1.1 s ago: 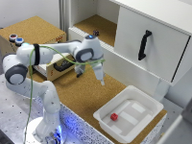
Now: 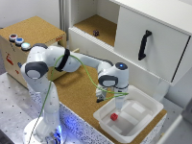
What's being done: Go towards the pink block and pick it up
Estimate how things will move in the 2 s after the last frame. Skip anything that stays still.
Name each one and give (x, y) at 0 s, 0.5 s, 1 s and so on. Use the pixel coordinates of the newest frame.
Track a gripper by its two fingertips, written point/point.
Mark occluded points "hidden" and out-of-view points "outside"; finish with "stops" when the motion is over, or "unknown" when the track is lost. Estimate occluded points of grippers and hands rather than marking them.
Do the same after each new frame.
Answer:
gripper: (120, 107)/(122, 98) (124, 110)/(120, 102) (125, 115)/(116, 109) (120, 117)/(110, 111) (116, 116)/(109, 111)

